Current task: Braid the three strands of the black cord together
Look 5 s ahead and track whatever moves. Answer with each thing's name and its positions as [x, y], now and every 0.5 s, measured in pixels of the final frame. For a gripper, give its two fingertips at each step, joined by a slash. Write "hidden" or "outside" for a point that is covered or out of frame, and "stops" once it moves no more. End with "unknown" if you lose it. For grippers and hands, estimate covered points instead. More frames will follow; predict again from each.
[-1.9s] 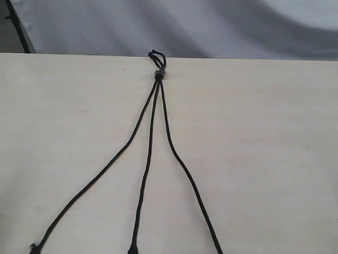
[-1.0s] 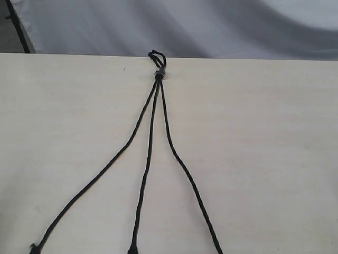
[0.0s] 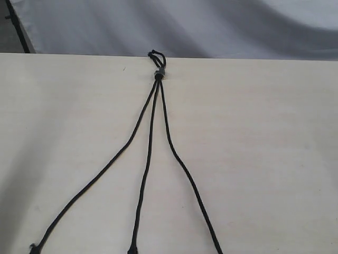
black three-strand cord: [147, 156] [147, 156] [147, 156] [147, 156] [151, 152] [157, 144] [170, 141] [173, 147] [172, 150] stops
robot's left gripper: outside outside outside outside outside outside outside outside outside [142, 93]/[165, 102] [159, 126]/[183, 131]
robot's right gripper: outside [212, 106]/[212, 106] [145, 144]/[159, 138] [134, 169]/[155, 159] [149, 168]/[150, 167] [182, 98]/[183, 98] [263, 81]/[264, 81] [260, 121]/[261, 121] [250, 132]/[266, 130] [269, 79]/[298, 71] [274, 80]/[303, 70]

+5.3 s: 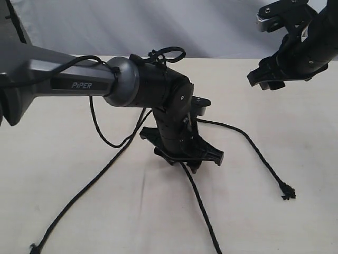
black three-strand cord: [172, 150] [154, 148] [143, 142] [138, 141] [137, 146] [137, 146] [137, 146] [137, 146] [140, 146] [156, 143] [171, 132]
robot's left gripper: [159, 134]/[181, 139] [153, 134]/[154, 135] [83, 83]/[84, 84] [64, 104]/[65, 104] [65, 125]/[66, 125] [54, 119]/[81, 126] [17, 64]/[18, 64] outside outside stops
robot's right gripper: [273, 79]/[302, 69] [273, 77]/[301, 68] [272, 75]/[301, 66] [270, 80]/[298, 71] [269, 80]/[298, 71] [267, 80]/[295, 72] [211, 93]/[236, 88] [95, 145]/[121, 129] [107, 148]/[134, 141] [133, 151]/[134, 150] [217, 77]/[218, 77]

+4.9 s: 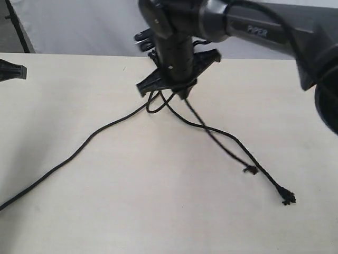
black three-strand cord: [169, 132] [178, 131] [174, 138] [137, 150] [138, 151] [148, 150] [149, 153] [149, 153] [149, 153] [144, 149] [138, 144]
robot's left gripper: outside outside outside outside outside outside outside [11, 69]/[12, 69] [113, 130]/[125, 136] [134, 161]/[135, 162] [96, 105]/[97, 106]
robot's right gripper: [197, 84]/[198, 84] [240, 100]/[242, 99] [210, 125]/[211, 125] [144, 156]/[145, 155] [176, 120]/[177, 119] [207, 146]/[208, 145] [206, 147]/[210, 145] [198, 111]/[216, 101] [293, 50]/[293, 50] [296, 45]/[296, 45] [296, 45]/[296, 45]

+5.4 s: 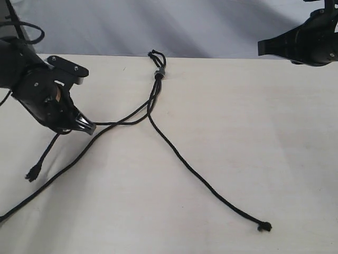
black three-strand cord: [134, 140] [141, 152] [150, 151] [142, 146] [138, 149] [137, 150] [137, 150] [139, 150] [145, 145] [149, 142] [149, 147]
robot's left gripper: [45, 110]/[46, 111] [80, 146]/[81, 147] [122, 156]/[122, 157] [56, 112]/[56, 112] [54, 129]/[63, 132] [47, 112]/[71, 120] [23, 59]/[23, 59] [19, 58]/[19, 58] stops
robot's right gripper: [296, 45]/[296, 45] [296, 41]/[296, 41] [296, 41]/[296, 41] [296, 41]/[296, 41] [296, 41]/[296, 41] [279, 56]/[279, 56] [160, 133]/[160, 133] [123, 191]/[144, 177] [153, 137]/[154, 136] [205, 140]/[205, 139] [164, 184]/[165, 183]

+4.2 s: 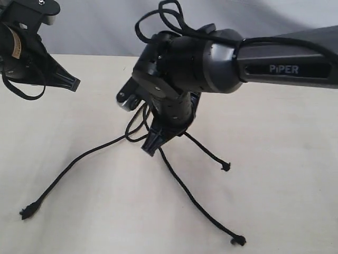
black three-strand cord: [148, 139] [149, 144] [145, 147] [142, 144] [144, 143] [144, 145] [145, 145] [145, 145] [143, 144] [137, 142] [126, 139]
robot's left gripper: [19, 58]/[19, 58] [19, 58]/[19, 58] [19, 58]/[19, 58] [19, 58]/[19, 58] [19, 58]/[19, 58] [23, 57]/[23, 57] [100, 105]/[101, 106] [127, 157]/[147, 169] [135, 164]/[136, 164] [73, 110]/[73, 111] [76, 130]/[76, 131]
robot's right gripper: [190, 120]/[191, 119] [199, 154]/[200, 153] [148, 185]/[148, 184] [191, 115]/[192, 115] [212, 132]/[213, 132] [201, 143]/[224, 129] [243, 60]/[285, 43] [252, 59]/[298, 42] stops

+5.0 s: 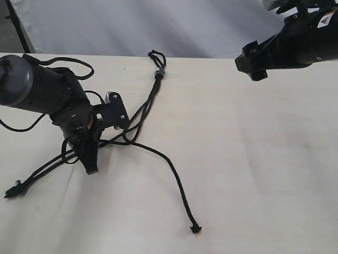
black three-strand cord: [126, 139] [133, 144] [136, 149] [134, 150] [134, 150] [134, 150] [134, 150] [135, 149] [137, 148] [138, 146] [127, 157]
robot's left gripper: [75, 129]/[76, 130] [113, 165]/[113, 166] [85, 120]/[86, 121] [86, 141]/[87, 141] [74, 128]/[95, 148] [2, 51]/[4, 52] outside stops
robot's right gripper: [252, 58]/[298, 40] [252, 55]/[298, 38] [252, 55]/[298, 38] [252, 55]/[298, 38] [249, 54]/[295, 41] [164, 106]/[203, 81] [101, 213]/[133, 170] [121, 208]/[135, 189] [161, 136]/[161, 135] [183, 148]/[183, 147] [145, 160]/[145, 159]

